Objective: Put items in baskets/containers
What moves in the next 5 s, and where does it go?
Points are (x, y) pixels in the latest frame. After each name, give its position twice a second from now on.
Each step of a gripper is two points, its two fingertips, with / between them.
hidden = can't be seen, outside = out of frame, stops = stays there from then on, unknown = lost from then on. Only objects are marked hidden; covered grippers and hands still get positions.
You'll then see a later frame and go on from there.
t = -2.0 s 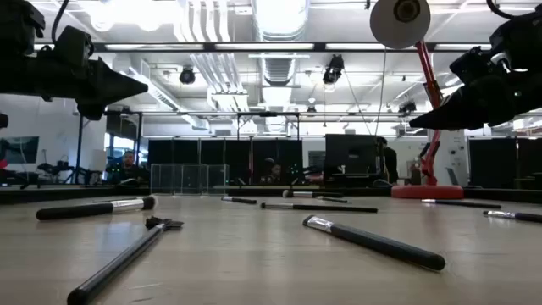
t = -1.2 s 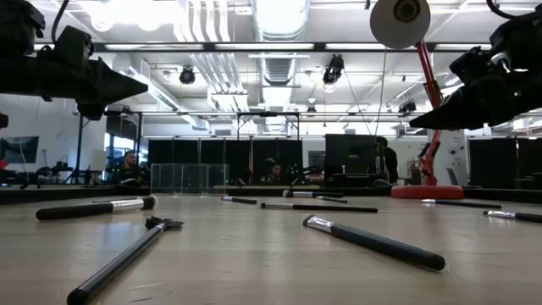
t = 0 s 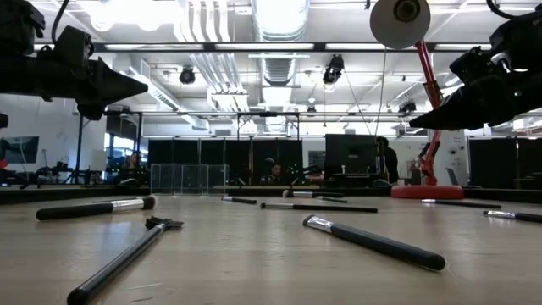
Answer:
slim black makeup brush: (461, 203) (461, 203) (461, 203) (461, 203) (461, 203) (461, 203) (461, 203) (462, 203) (459, 200) (436, 193) (380, 176)
robot's left gripper: (145, 95)/(145, 95) (145, 95)/(145, 95) (145, 95)/(145, 95) (145, 95)/(145, 95) (145, 95)/(145, 95) (146, 75)/(146, 75) (148, 94)/(148, 93) (145, 101)/(145, 101) (143, 105)/(143, 105) (146, 109)/(146, 109) (143, 92)/(143, 92)
robot's right gripper: (410, 125)/(410, 125) (410, 125)/(410, 125) (407, 113)/(407, 113) (404, 101)/(404, 101) (401, 130)/(401, 130) (401, 165)/(401, 165) (424, 196)/(431, 197) (421, 207)/(426, 206) (419, 203)/(419, 203) (390, 181)/(390, 181) (344, 143)/(345, 143)

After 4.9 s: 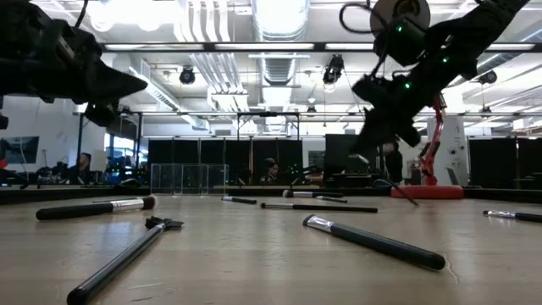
slim black makeup brush: (386, 180) (355, 164) (337, 138) (325, 105) (321, 66) (319, 42) (310, 48) (292, 53) (247, 81) (209, 116) (178, 141)
robot's left gripper: (144, 97)/(144, 97) (149, 84)/(149, 84) (198, 79)/(198, 79) (275, 57)/(274, 52) (301, 50)/(301, 36) (319, 30)/(320, 13) (325, 19)/(326, 11) (309, 30)/(309, 30) (252, 82)/(253, 82) (211, 114)/(212, 114) (182, 131)/(182, 131)
robot's right gripper: (350, 150)/(350, 150) (333, 124)/(333, 124) (322, 96)/(322, 96) (319, 58)/(319, 58) (320, 2)/(320, 2) outside outside (314, 1)/(314, 4) (331, 39)/(331, 39) (331, 50)/(331, 50) (335, 62)/(336, 62)

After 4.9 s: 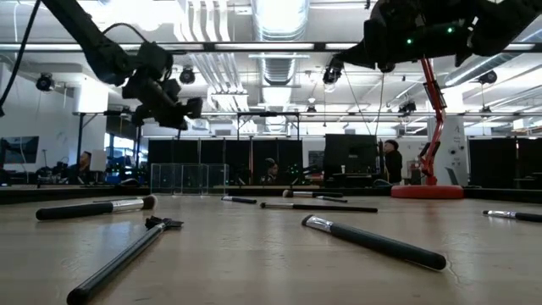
slim black makeup brush: (179, 138) (175, 152) (172, 165) (173, 172) stops
robot's left gripper: (183, 128)/(184, 128) (175, 144)/(175, 143) (170, 153)/(171, 153) (171, 152)/(177, 150) (192, 121)/(192, 121) (212, 110)/(212, 110) (195, 127)/(195, 127) (56, 131)/(56, 131) outside outside outside
robot's right gripper: (335, 59)/(335, 59) (335, 62)/(335, 62) (335, 61)/(335, 61) (335, 60)/(336, 61) (335, 66)/(335, 66) (329, 66)/(329, 66) (336, 97)/(336, 97) (335, 119)/(335, 119) stops

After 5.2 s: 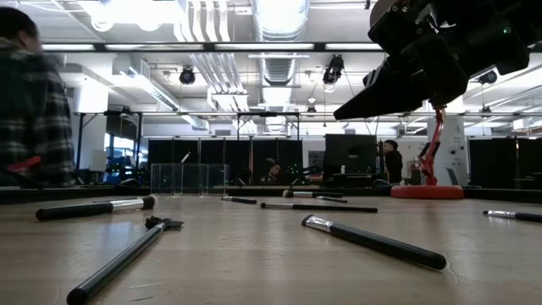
black makeup brush with silver ferrule: hidden (58, 149) (198, 121) (185, 121) (183, 138) (176, 150) (174, 153) (174, 160) (175, 167) stops
robot's left gripper: outside (117, 123)/(117, 123) (219, 95)/(219, 95) (194, 106)/(194, 106) (189, 123)/(189, 123) (183, 132)/(183, 132) (181, 135)/(181, 135) (176, 141)/(178, 141) (178, 113)/(179, 113) (201, 109)/(201, 109) (200, 110)/(200, 110)
robot's right gripper: (335, 117)/(335, 117) (334, 114)/(334, 114) (333, 111)/(333, 111) (317, 105)/(317, 105) (312, 108)/(312, 108) (312, 110)/(312, 110) (313, 99)/(313, 99) (314, 89)/(314, 89) (314, 89)/(314, 89) (329, 118)/(329, 118) (396, 137)/(396, 137)

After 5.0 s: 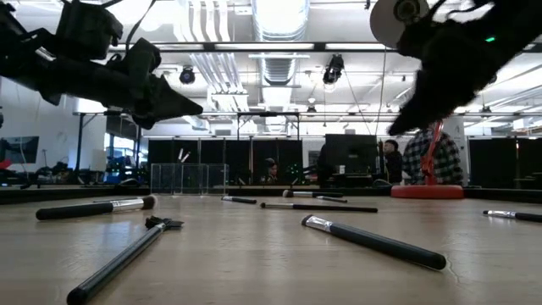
small-tipped black makeup brush: (530, 217) (530, 217) (530, 217) (530, 217) (528, 215) (481, 172) (385, 108) (275, 47) (230, 21) (227, 17) (217, 37)
robot's left gripper: (200, 110)/(200, 110) (203, 122)/(203, 122) (208, 119)/(208, 119) (211, 122)/(211, 122) (211, 124)/(211, 124) (203, 113)/(203, 113) (202, 65)/(201, 63) (204, 35)/(196, 21) (233, 19)/(227, 3) outside (226, 29)/(226, 28)
robot's right gripper: (396, 137)/(396, 137) (508, 183)/(510, 183) (493, 198)/(505, 198) (488, 214)/(496, 214) (483, 217)/(483, 217) (436, 162)/(436, 162) (284, 20)/(284, 20) outside outside outside outside

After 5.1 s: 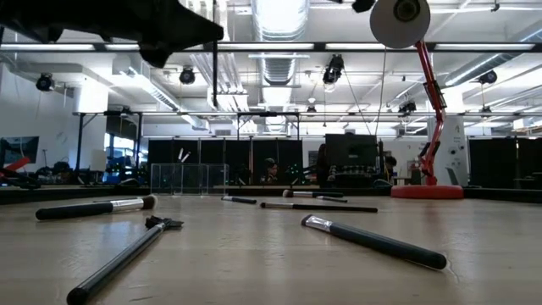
small-tipped black makeup brush: (215, 42) (200, 102) (189, 133) (180, 159) (179, 165) (177, 171) stops
robot's left gripper: (220, 36)/(220, 35) (203, 98)/(203, 98) (181, 123)/(182, 123) (180, 150)/(181, 150) (173, 132)/(179, 132) (175, 112)/(178, 112) (178, 106)/(178, 106) (142, 118)/(142, 118) (128, 138)/(129, 135) (143, 159)/(151, 161) (140, 188)/(149, 190)
robot's right gripper: outside (317, 52)/(317, 52) (321, 59)/(321, 59) (321, 59)/(321, 59) (321, 60)/(321, 60) (322, 91)/(322, 91) (322, 113)/(322, 113) (319, 129)/(319, 129) stops

